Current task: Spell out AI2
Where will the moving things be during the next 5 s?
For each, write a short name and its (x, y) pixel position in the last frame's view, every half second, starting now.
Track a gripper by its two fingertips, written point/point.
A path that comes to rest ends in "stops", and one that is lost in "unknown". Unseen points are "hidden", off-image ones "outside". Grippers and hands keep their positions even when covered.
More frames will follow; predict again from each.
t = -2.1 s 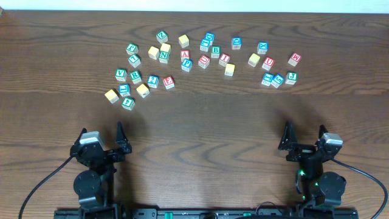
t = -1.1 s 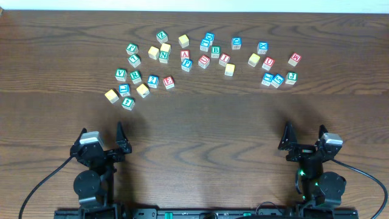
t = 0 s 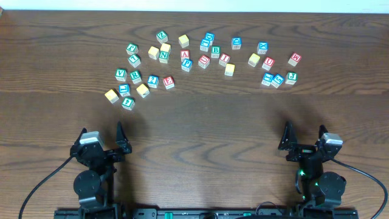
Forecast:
robot's left gripper: (86, 129)/(119, 123) (86, 129)/(119, 123) (87, 128)/(119, 123) (77, 99)/(112, 94) (86, 98)/(120, 93) (89, 97)/(121, 92) (91, 96)/(122, 90) (86, 88)/(118, 80) (81, 75)/(114, 66) (96, 67)/(130, 62) (96, 65)/(130, 60)
robot's right gripper: (288, 122)/(319, 125) (288, 122)/(319, 125) (288, 122)/(319, 125) (288, 122)/(319, 125) (289, 121)/(320, 125) (293, 118)/(324, 122) (299, 97)/(333, 101) (299, 73)/(333, 79) (277, 61)/(307, 66) (252, 52)/(279, 54) (251, 53)/(278, 54)

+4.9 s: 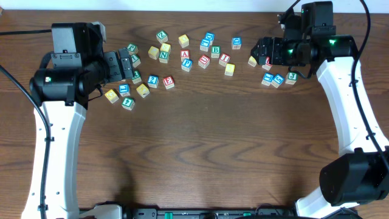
robot's left gripper: (96, 65)/(130, 60) (103, 68)/(134, 63) (112, 65)/(142, 62) (112, 67)/(142, 64) (112, 69)/(142, 65) (112, 69)/(142, 65) (112, 69)/(142, 65) (108, 62)/(139, 58) (74, 76)/(104, 66) (71, 83)/(101, 71) (71, 84)/(101, 72)
robot's right gripper: (252, 52)/(279, 54) (247, 53)/(274, 55) (246, 53)/(272, 56) (261, 53)/(286, 59) (265, 52)/(291, 60) (262, 52)/(288, 60) (256, 53)/(283, 59) (230, 40)/(256, 42) (183, 31)/(203, 28) (173, 48)/(187, 45) (176, 47)/(190, 45)

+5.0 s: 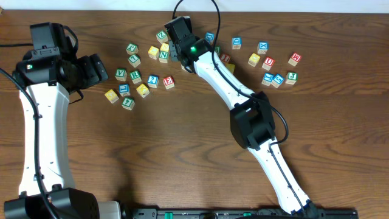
red letter A block: hidden hidden hidden hidden hidden hidden (186, 92) (187, 96) (187, 99) stops
robot's right gripper: (176, 47)/(190, 45) (178, 49)/(188, 48) (181, 52)/(188, 52) (181, 53)/(188, 52) (182, 48)/(188, 47) (186, 57)/(192, 57) (183, 90)/(189, 89) (183, 94)/(190, 92) (184, 97)/(192, 94) (182, 96)/(193, 93) (199, 52)/(213, 52)

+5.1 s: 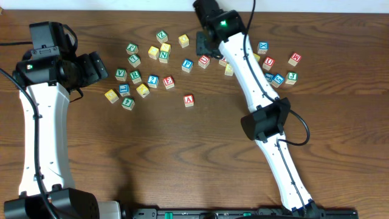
red letter I block: (224, 60) (225, 59) (225, 59) (226, 59) (226, 59) (226, 59) (227, 59) (221, 60) (210, 76) (201, 95) (200, 97)
robot's right gripper: (203, 49)/(217, 50) (217, 55)/(227, 57) (219, 55)/(229, 57) (219, 55)/(231, 57) (224, 50)/(236, 53) (224, 55)/(234, 58) (227, 58)/(231, 59) (218, 47)/(223, 47) (205, 75)/(210, 75) (197, 92)/(202, 90) (195, 95)/(202, 92)

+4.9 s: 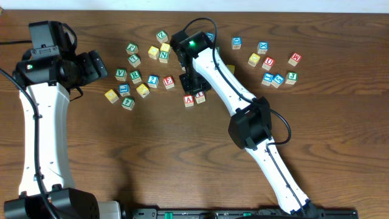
robot's left gripper: (70, 79)/(100, 67) (70, 79)/(101, 67) (104, 65)/(133, 58) (140, 67)/(159, 66) (145, 77)/(161, 77) (145, 73)/(159, 74) (146, 78)/(158, 78) (146, 80)/(156, 81) (148, 80)/(155, 81) (148, 67)/(156, 67) (191, 68)/(199, 68)
robot's right gripper: (196, 94)/(202, 92) (195, 95)/(204, 92) (203, 64)/(217, 62) (228, 53)/(243, 53) (232, 51)/(250, 52) (231, 52)/(249, 53) (231, 52)/(249, 53) (231, 52)/(249, 53) (231, 52)/(249, 53) (239, 49)/(258, 51) (261, 45)/(281, 49)

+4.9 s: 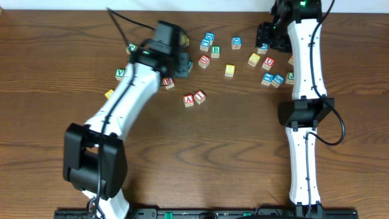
robot's left gripper: (176, 65)/(184, 65) (218, 87)/(226, 87) (213, 91)/(220, 91) (208, 90)/(215, 90) (206, 94)/(213, 93) (203, 99)/(219, 98) (203, 77)/(220, 76) (130, 65)/(135, 64) (98, 67)/(102, 65) (72, 74)/(83, 67) (72, 76)/(83, 68)
robot's right gripper: (258, 45)/(277, 49) (262, 45)/(281, 49) (261, 45)/(281, 49) (261, 45)/(281, 49) (259, 45)/(280, 49) (259, 45)/(280, 49) (259, 45)/(280, 49) (231, 54)/(235, 54) (204, 66)/(204, 65) (176, 100)/(176, 100) (183, 105)/(183, 105)

